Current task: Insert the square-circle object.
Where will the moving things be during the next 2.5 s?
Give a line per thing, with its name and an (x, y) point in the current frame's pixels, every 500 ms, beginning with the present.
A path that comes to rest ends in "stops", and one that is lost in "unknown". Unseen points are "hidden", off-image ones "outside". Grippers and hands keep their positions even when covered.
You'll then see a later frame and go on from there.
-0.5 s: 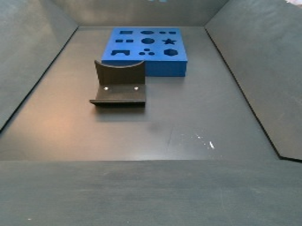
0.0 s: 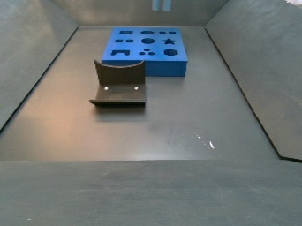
light blue square-circle peg: (161, 5) (167, 11) (168, 14) stops

